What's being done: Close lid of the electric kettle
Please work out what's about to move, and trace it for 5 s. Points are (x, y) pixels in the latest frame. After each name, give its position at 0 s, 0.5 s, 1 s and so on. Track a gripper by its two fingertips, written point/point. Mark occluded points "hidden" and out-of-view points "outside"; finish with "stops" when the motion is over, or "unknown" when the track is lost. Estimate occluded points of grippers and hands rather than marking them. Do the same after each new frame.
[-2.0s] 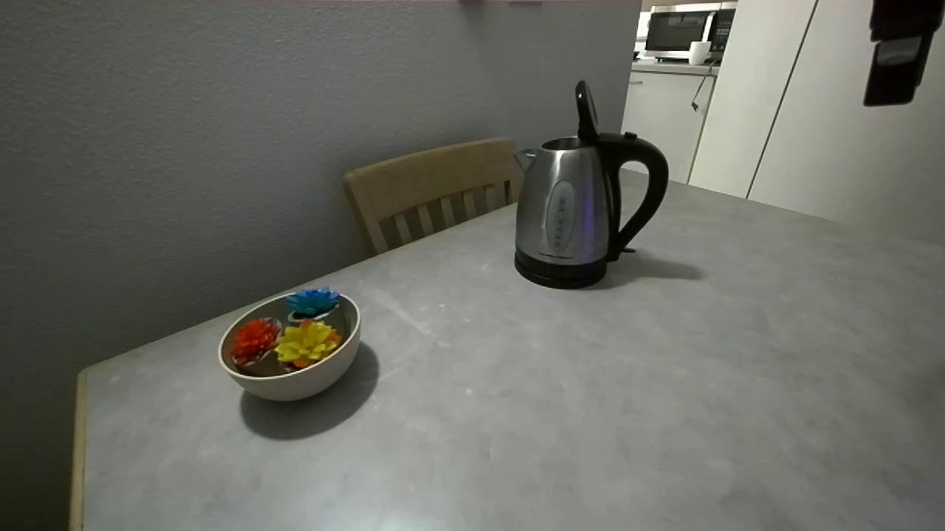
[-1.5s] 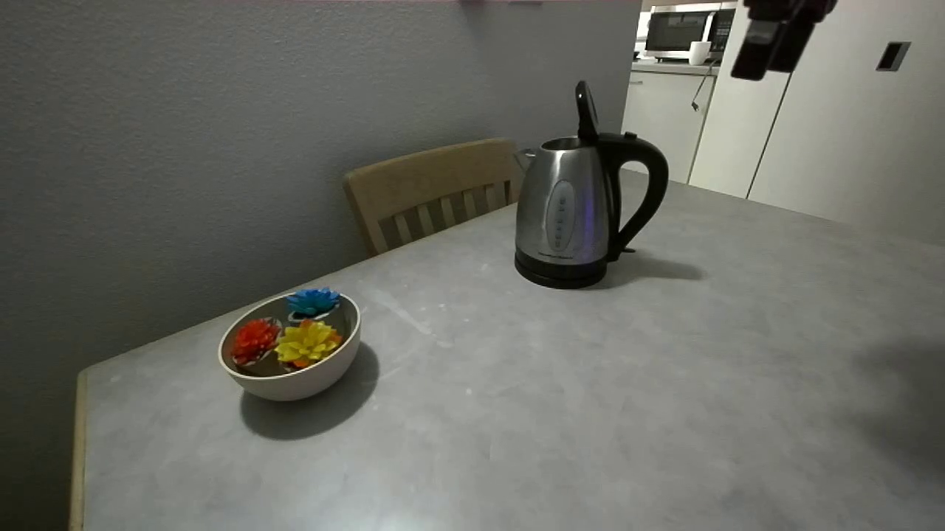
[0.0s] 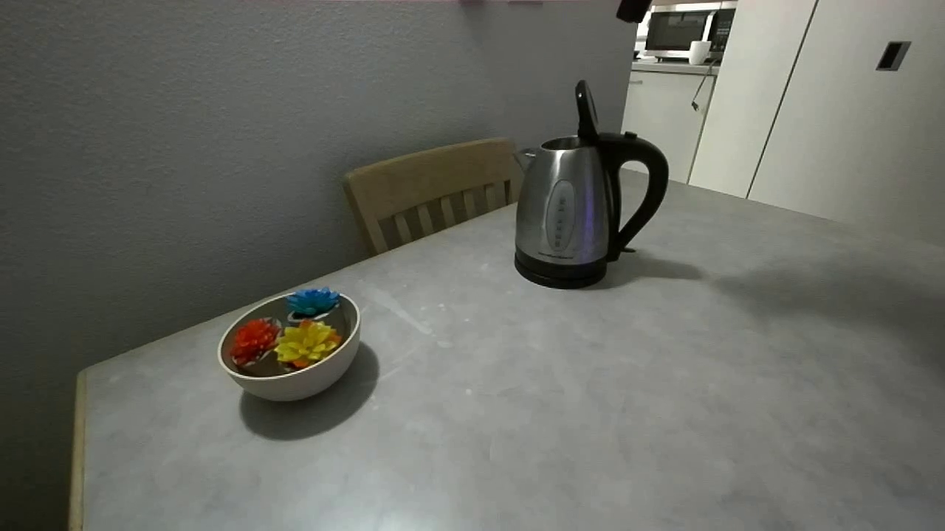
black kettle lid: (586, 112) (586, 112) (586, 112) (586, 112) (580, 117) (575, 122) (572, 131) (569, 140) stops
gripper: (632, 20)/(625, 20) (629, 16)/(628, 16) (632, 18)/(631, 18) (609, 67)/(609, 67) (584, 96)/(583, 96) (565, 99)/(565, 99) (587, 133)/(586, 133) (589, 134)/(589, 134) (582, 138)/(582, 138) stops

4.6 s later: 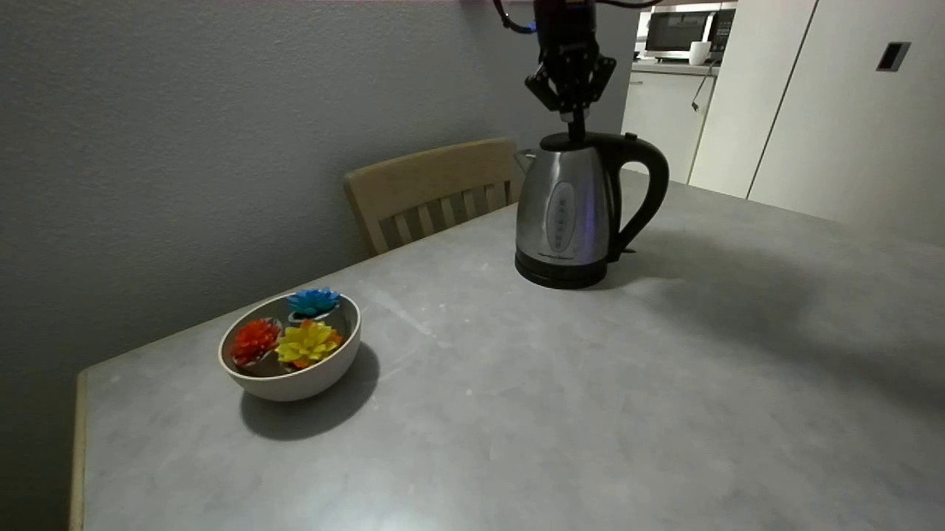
gripper: (579, 140)/(578, 140) (578, 140)/(578, 140) (576, 137)/(575, 137) (570, 127)/(569, 127) (566, 133)/(566, 133) (566, 134)/(565, 134) (559, 136)/(559, 137) (553, 142)/(553, 142) (552, 142)/(551, 142) (527, 126)/(526, 126) (563, 103)/(562, 103)

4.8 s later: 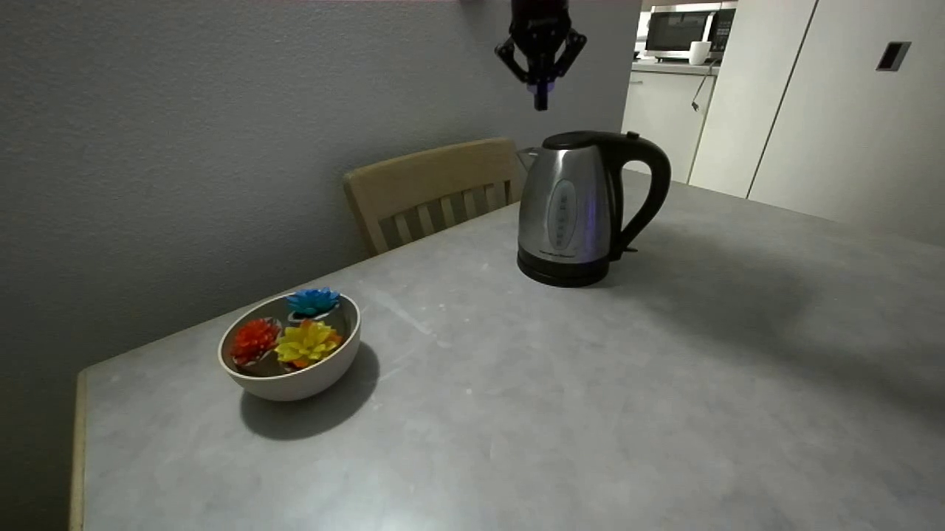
gripper: (542, 110)/(542, 110) (581, 93)/(581, 93) stops

